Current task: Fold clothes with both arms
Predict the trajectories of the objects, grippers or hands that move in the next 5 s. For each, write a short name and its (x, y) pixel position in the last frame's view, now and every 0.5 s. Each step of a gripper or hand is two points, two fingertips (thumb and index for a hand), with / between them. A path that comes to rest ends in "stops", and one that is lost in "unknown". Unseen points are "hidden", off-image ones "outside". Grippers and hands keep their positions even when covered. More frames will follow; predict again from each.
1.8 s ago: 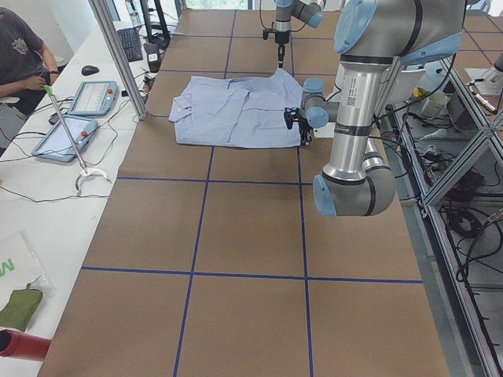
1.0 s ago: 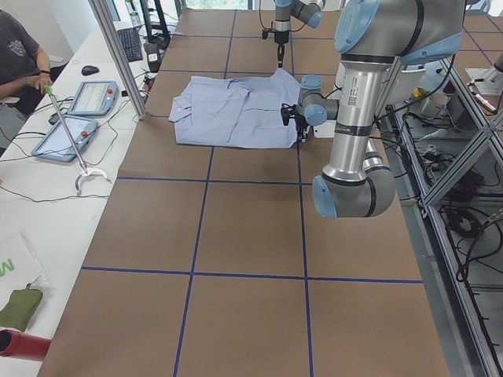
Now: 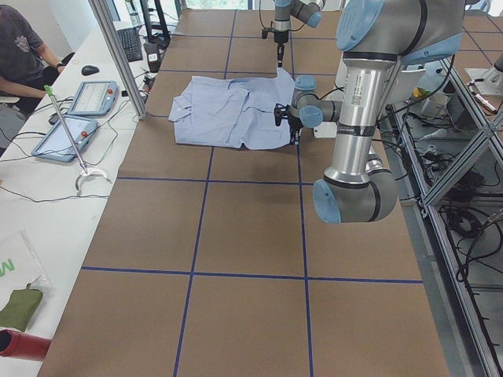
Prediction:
light blue shirt: (235, 112) (235, 111) (235, 111) (236, 110) (238, 109) (240, 108) (245, 108) (250, 108) (254, 108) (245, 110) (240, 110)
person's right-side hand: (60, 71)/(64, 74) (60, 73)/(63, 76) (56, 77)/(59, 80) (56, 78)/(58, 81) (55, 79)/(58, 82) (55, 79)/(57, 82) (55, 79)/(57, 82) (55, 79)/(57, 82) (55, 79)/(57, 82) (55, 79)/(57, 82) (32, 53)/(32, 53)
robot's left gripper: (291, 145)/(291, 145) (295, 139)/(295, 139) (296, 140)/(296, 140) (296, 139)/(296, 139) (297, 133)/(297, 133) (303, 126)/(303, 126) (310, 121)/(310, 121) (319, 115)/(319, 115) (317, 112)/(317, 112) (296, 108)/(296, 108) (271, 108)/(271, 108)
robot's right gripper: (280, 68)/(280, 67) (280, 66)/(280, 66) (281, 62)/(281, 62) (280, 61)/(280, 60) (281, 59)/(281, 58) (287, 54)/(287, 54) (297, 47)/(297, 47) (303, 45)/(303, 45) (296, 45)/(296, 45) (282, 47)/(282, 47) (267, 47)/(267, 47)

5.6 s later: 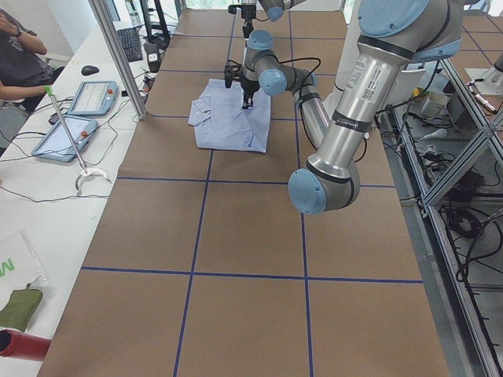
person's right-side hand: (4, 20)/(0, 17) (4, 20)/(0, 17) (7, 22)/(3, 22) (12, 26)/(7, 29) (16, 31)/(12, 36) (20, 38)/(14, 42) (18, 38)/(13, 39) (4, 20)/(0, 18) (4, 20)/(0, 18) (8, 25)/(4, 24) (24, 40)/(19, 45)
robot's left gripper: (245, 109)/(245, 108) (229, 113)/(229, 112) (218, 119)/(218, 119) (210, 126)/(210, 126) (206, 130)/(206, 130) (204, 133)/(204, 133) (204, 133)/(204, 133) (204, 132)/(204, 132) (204, 135)/(204, 130) (204, 138)/(205, 122) (205, 134)/(206, 117)
robot's right gripper: (249, 48)/(249, 48) (230, 51)/(231, 51) (221, 55)/(221, 55) (218, 58)/(218, 58) (216, 60)/(216, 60) (215, 62)/(216, 62) (215, 62)/(215, 62) (215, 63)/(215, 63) (213, 65)/(217, 64) (218, 66)/(224, 63) (238, 72)/(242, 69)

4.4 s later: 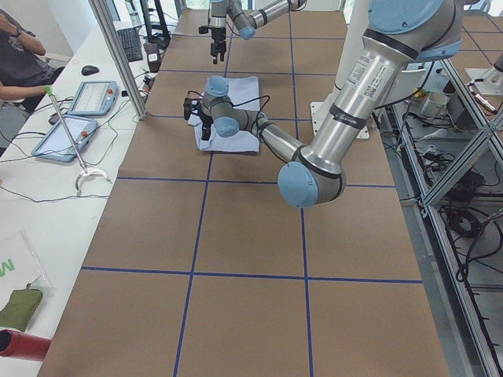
light blue shirt: (227, 115) (227, 115) (227, 115) (227, 115) (227, 115) (227, 115) (227, 115) (227, 115) (227, 115) (234, 111) (247, 107)
person's right-side hand: (4, 20)/(0, 18) (22, 38)/(17, 43) (25, 42)/(20, 47) (26, 44)/(21, 49) (29, 48)/(24, 52) (39, 60)/(37, 64) (49, 72)/(50, 76) (55, 79)/(57, 82) stops
robot's left gripper: (204, 139)/(205, 124) (205, 135)/(206, 118) stops
robot's right gripper: (215, 65)/(221, 62) (233, 71)/(238, 67) (249, 78)/(252, 73) (253, 80)/(255, 77) (253, 81)/(255, 78) (253, 81)/(255, 79) (253, 81)/(255, 79) (253, 81)/(254, 79) (252, 79)/(252, 79) (265, 76)/(265, 76) (292, 71)/(292, 71)

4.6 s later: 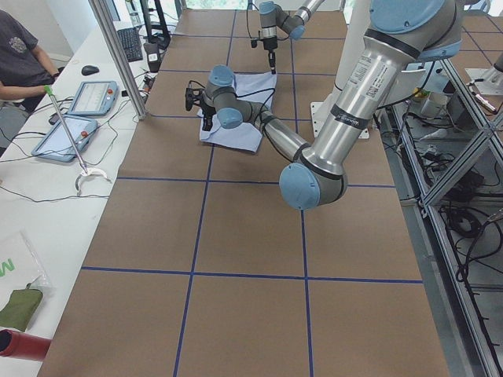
light blue shirt: (237, 110) (251, 106) (265, 102) (280, 98) (280, 98) (280, 98) (280, 98) (280, 98) (279, 98) (277, 98) (275, 98)
robot's left gripper: (205, 130)/(205, 115) (204, 130)/(205, 115) (205, 129)/(205, 114) (209, 125)/(210, 109) (240, 123)/(239, 106) (271, 129)/(265, 114) (282, 136)/(276, 123) (280, 139)/(274, 128) (279, 139)/(274, 130) (277, 135)/(276, 133) (270, 130)/(270, 130)
robot's right gripper: (272, 75)/(272, 75) (298, 70)/(298, 70) (317, 66)/(317, 66) (317, 65)/(318, 62) (291, 53)/(295, 51) (273, 42)/(276, 42) (269, 41)/(272, 42) stops

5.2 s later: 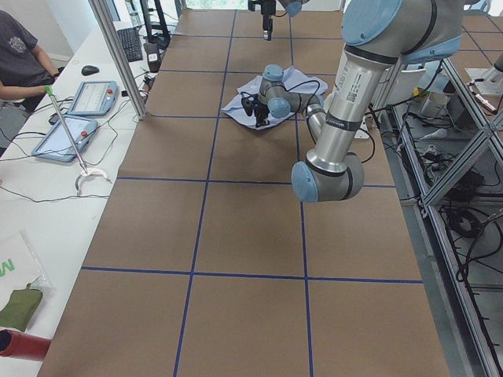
light blue shirt: (274, 98) (262, 103) (249, 107) (243, 109) (237, 110) (232, 112) stops
person's right-side hand: (55, 79)/(57, 82) (55, 79)/(57, 82) (55, 79)/(57, 82) outside outside outside outside outside (9, 52)/(5, 60) (23, 60)/(20, 67) (39, 70)/(39, 75)
robot's left gripper: (259, 127)/(258, 127) (226, 119)/(226, 119) (201, 119)/(201, 119) (187, 112)/(187, 112) (183, 113)/(183, 113) (182, 113)/(182, 106) (189, 119)/(189, 102) (202, 132)/(202, 115) (211, 129)/(211, 112) stops
robot's right gripper: (267, 41)/(269, 42) (265, 40)/(268, 41) (265, 39)/(267, 41) (264, 38)/(266, 40) (263, 38)/(265, 40) (260, 40)/(262, 42) (254, 54)/(255, 52) (244, 69)/(244, 62) (234, 88)/(232, 77) (234, 102)/(230, 90) (237, 105)/(233, 92)

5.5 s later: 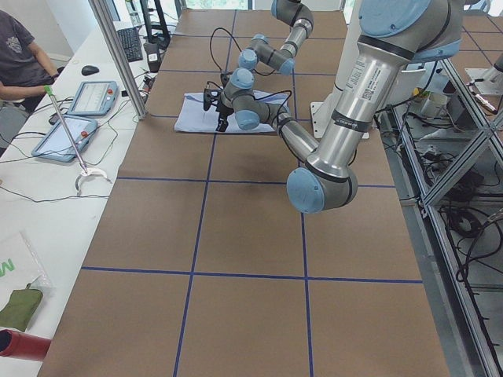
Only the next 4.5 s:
robot's left gripper: (217, 130)/(217, 113) (218, 130)/(219, 112) (219, 129)/(219, 111) (221, 129)/(220, 111) (224, 127)/(223, 109) (225, 124)/(224, 107) (233, 121)/(232, 103) (260, 124)/(257, 107) (278, 131)/(274, 116) (279, 133)/(276, 121)
robot's right gripper: (239, 105)/(235, 90) (241, 107)/(237, 92) (241, 106)/(236, 92) (239, 100)/(235, 86) (240, 85)/(235, 71) (240, 76)/(235, 63) (242, 76)/(237, 64) (252, 69)/(249, 60) (257, 68)/(254, 59) (258, 68)/(255, 59)

